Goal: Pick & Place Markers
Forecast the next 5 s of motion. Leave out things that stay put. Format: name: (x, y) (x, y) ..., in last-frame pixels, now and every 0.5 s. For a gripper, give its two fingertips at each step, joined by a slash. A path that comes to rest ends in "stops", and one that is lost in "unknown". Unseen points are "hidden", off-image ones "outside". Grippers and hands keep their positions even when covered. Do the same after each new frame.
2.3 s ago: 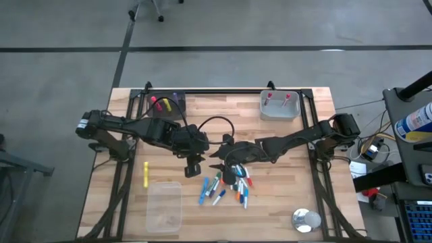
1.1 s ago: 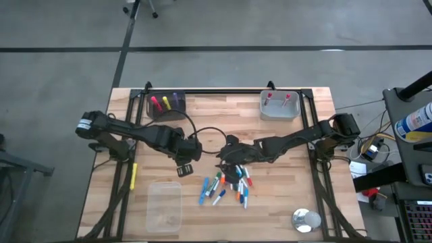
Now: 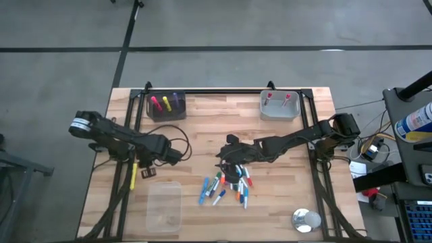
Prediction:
robot's left gripper: (138, 157)/(138, 162) (132, 163)/(132, 164) (134, 172)/(134, 172) (149, 166)/(149, 166) (174, 157)/(174, 157) (185, 158)/(185, 158) (191, 165)/(191, 165) (181, 176)/(181, 176) (161, 182)/(161, 182) (140, 189)/(140, 189) (133, 190)/(133, 190)
robot's right gripper: (215, 165)/(216, 157) (215, 165)/(216, 157) (215, 166)/(216, 157) (213, 165)/(213, 157) (208, 165)/(208, 158) (207, 163)/(207, 163) (206, 165)/(206, 165) (204, 165)/(204, 165) (203, 170)/(203, 170) stops

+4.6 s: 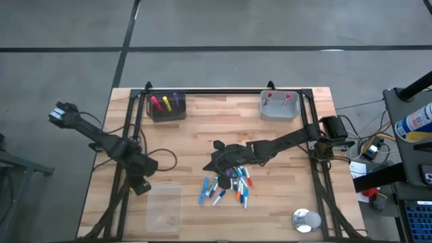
clear plastic container: (164, 207) (164, 208) (163, 209) (157, 211) (154, 212) (152, 213) (153, 214) (154, 216) (157, 215) (159, 213) (161, 213)
robot's left gripper: (138, 192)/(138, 192) (132, 189)/(132, 189) (131, 187)/(131, 187) (127, 186)/(127, 186) (130, 186)/(130, 186) (129, 181)/(129, 181) (133, 180)/(133, 180) (151, 187)/(151, 187) (139, 173)/(139, 173) (131, 172)/(131, 172) (131, 168)/(131, 168)

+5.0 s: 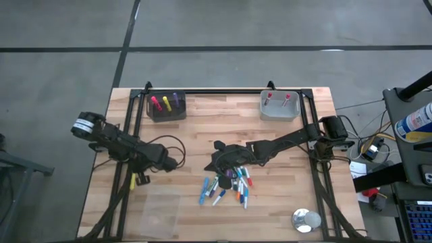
yellow marker: (134, 176) (134, 176) (134, 176) (134, 176) (134, 176) (136, 176) (145, 176) (164, 177) (183, 176) (199, 176) (199, 175)
robot's left gripper: (131, 168)/(131, 168) (130, 170)/(130, 170) (137, 180)/(137, 180) (135, 179)/(135, 179) (131, 176)/(131, 176) (131, 177)/(131, 177) (142, 176)/(142, 176) (137, 169)/(137, 169) (151, 160)/(151, 160) (179, 149)/(179, 150) (200, 152)/(201, 158)
robot's right gripper: (204, 170)/(204, 170) (205, 170)/(205, 170) (205, 170)/(205, 170) (205, 170)/(205, 170) (205, 170)/(205, 170) (205, 170)/(205, 170) (205, 170)/(204, 170) (205, 170)/(205, 170) (207, 169)/(207, 169) (214, 168)/(214, 168) (211, 172)/(209, 167)

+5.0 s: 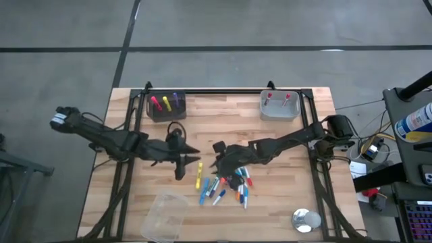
yellow marker: (199, 175) (200, 175) (200, 175) (195, 178) (187, 180) (184, 180) (184, 180) hidden hidden (186, 160) (179, 152)
robot's left gripper: (200, 152)/(201, 158) (198, 169)/(198, 176) (197, 170)/(197, 176) (196, 173)/(195, 179) (193, 178)/(192, 185) (193, 179)/(192, 185) (193, 179)/(192, 185) (193, 179)/(193, 185) (188, 167)/(188, 174) (174, 154)/(174, 160) (164, 150)/(164, 155)
robot's right gripper: (211, 172)/(209, 167) (209, 168)/(205, 160) (206, 168)/(202, 161) (206, 173)/(200, 168) (199, 174)/(193, 169) (202, 171)/(197, 167) (202, 171)/(200, 169) (202, 168)/(200, 166) (201, 166)/(200, 164) (194, 163)/(193, 161) (184, 152)/(184, 150)

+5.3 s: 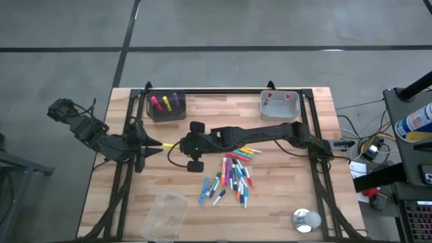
yellow marker: (175, 146) (175, 145) (174, 145) (172, 145) (171, 145) (170, 145) (169, 144) (169, 144) (169, 142) (167, 133) (164, 128)
robot's left gripper: (163, 144)/(163, 149) (163, 141)/(164, 146) (163, 140)/(165, 145) (164, 139)/(166, 146) (165, 141)/(166, 147) (165, 142)/(166, 146) (165, 142)/(166, 146) (165, 143)/(166, 146) (164, 140)/(165, 143) (164, 133)/(165, 135) (158, 124)/(160, 125)
robot's right gripper: (184, 149)/(184, 147) (183, 147)/(183, 145) (181, 147)/(181, 144) (181, 148)/(181, 145) (180, 148)/(180, 145) (180, 147)/(180, 145) (179, 146)/(179, 143) (179, 149)/(180, 141) (189, 153)/(190, 142) (199, 161)/(200, 151) (192, 172)/(191, 161)

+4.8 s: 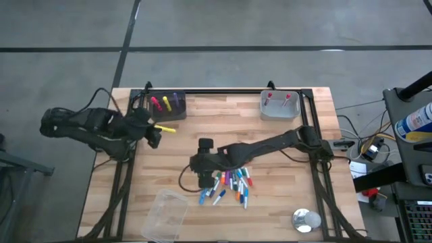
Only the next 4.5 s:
yellow marker: (164, 128) hidden (159, 107) (163, 106) (166, 107) (163, 109) stops
robot's left gripper: (159, 127)/(161, 129) (157, 117)/(159, 118) (155, 105)/(158, 106) (160, 102)/(162, 103) (163, 102)/(166, 103) (160, 106)/(163, 106) (160, 108)/(162, 109) stops
robot's right gripper: (194, 168)/(194, 157) (197, 179)/(196, 167) (209, 185)/(208, 173) (221, 183)/(219, 170) (228, 184)/(226, 170) stops

